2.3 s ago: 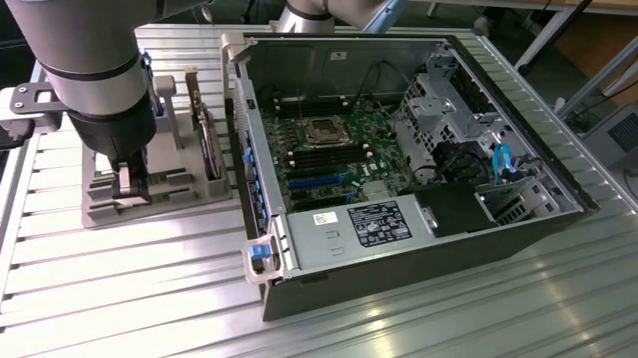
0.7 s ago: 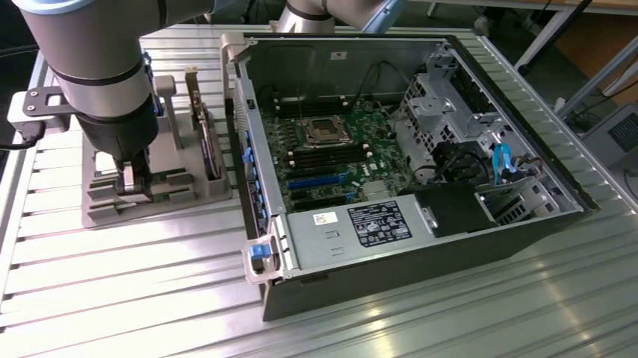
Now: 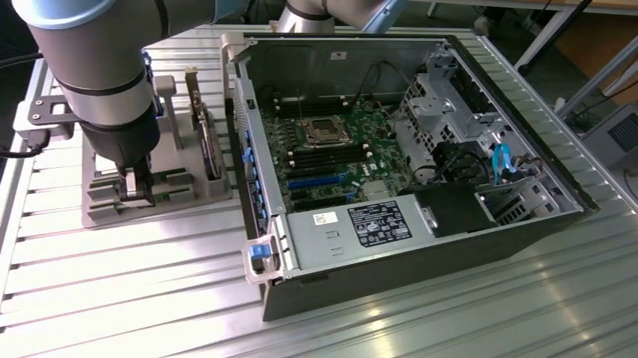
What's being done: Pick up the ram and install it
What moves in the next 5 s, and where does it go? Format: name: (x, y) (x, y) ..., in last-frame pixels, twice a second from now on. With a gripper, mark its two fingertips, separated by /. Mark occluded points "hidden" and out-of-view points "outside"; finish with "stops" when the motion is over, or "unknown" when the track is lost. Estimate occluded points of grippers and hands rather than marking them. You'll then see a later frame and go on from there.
green RAM stick: (140, 199) (140, 199) (140, 199) (140, 199) (138, 195) (136, 190) (134, 186) (132, 182) (130, 180) stops
robot gripper: (146, 205)/(143, 188) (144, 206)/(141, 190) (143, 204)/(141, 192) (143, 199)/(142, 195) (141, 195)/(140, 191) (140, 190)/(139, 186) (138, 186)/(137, 182) (136, 182)/(135, 178) (134, 180)/(133, 176) stops

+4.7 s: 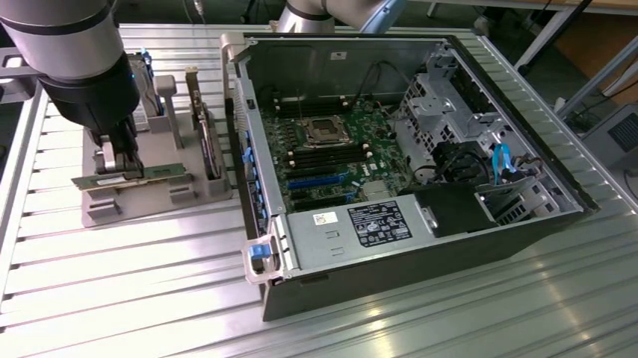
green RAM stick: (129, 177) (128, 176) (127, 175) (127, 174) (126, 173) (125, 173) (125, 172) (125, 171) (123, 169) (122, 166) (120, 163)
robot gripper: (134, 178)/(133, 174) (133, 177)/(132, 173) (133, 177)/(132, 173) (132, 176)/(131, 172) (132, 175)/(131, 171) (131, 174)/(130, 170) (131, 173)/(130, 169) (131, 172)/(130, 168) (129, 171)/(128, 167) (127, 168)/(126, 164) (126, 165)/(125, 161)

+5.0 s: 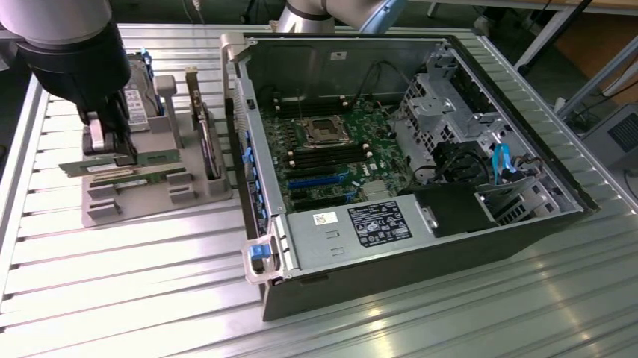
green RAM stick: (120, 163) (118, 159) (116, 156) (114, 153) (112, 149) (110, 146) (108, 142) (105, 137) (101, 132) (98, 126) (95, 122)
robot gripper: (126, 165)/(125, 161) (124, 161)/(123, 157) (122, 157)/(121, 153) (121, 154)/(120, 150) (119, 151)/(118, 147) (117, 147)/(116, 143) (115, 143)/(114, 139) (112, 138)/(111, 134) (109, 133)/(108, 129) (106, 127)/(105, 123) (103, 123)/(102, 119)

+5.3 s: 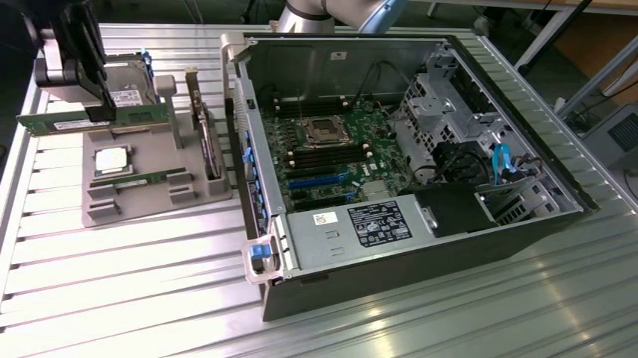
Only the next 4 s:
green RAM stick: (94, 119) (91, 114) (88, 109) (98, 107) (117, 106) (132, 106) (146, 105) (160, 104) (174, 104)
robot gripper: (102, 120)/(101, 116) (99, 115)/(98, 111) (97, 110)/(96, 106) (107, 107)/(106, 103) (126, 106)/(125, 102) (140, 105)/(139, 101) (154, 104)/(153, 100) (168, 103)/(167, 99) (183, 103)/(182, 99)

